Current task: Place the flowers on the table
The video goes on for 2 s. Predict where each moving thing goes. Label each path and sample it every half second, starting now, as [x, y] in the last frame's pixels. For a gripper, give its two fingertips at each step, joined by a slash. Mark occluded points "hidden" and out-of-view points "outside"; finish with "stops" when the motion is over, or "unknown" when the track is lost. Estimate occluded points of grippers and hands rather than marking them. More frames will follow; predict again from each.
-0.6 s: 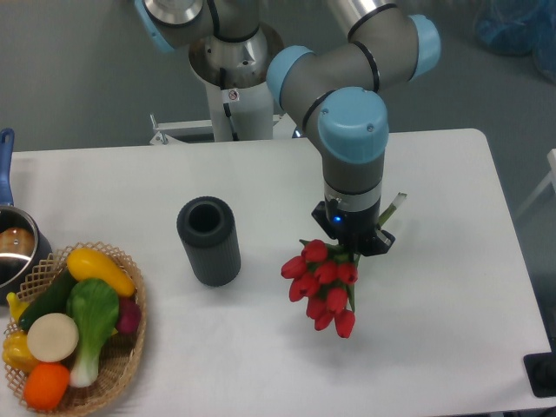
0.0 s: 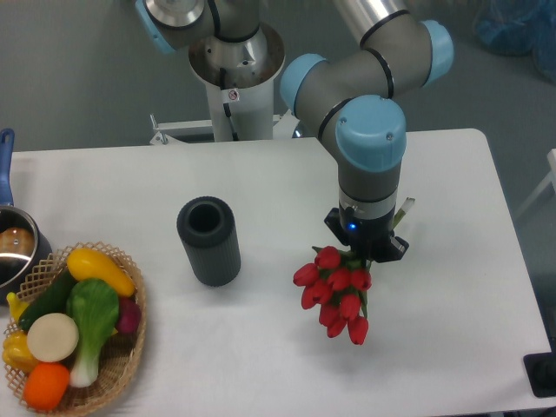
bunch of red tulips: [342, 281] [328, 293] [315, 289] stops
gripper: [367, 261]/[366, 261] [347, 277]/[347, 277] [348, 285]/[337, 278] [374, 295]/[330, 271] unknown

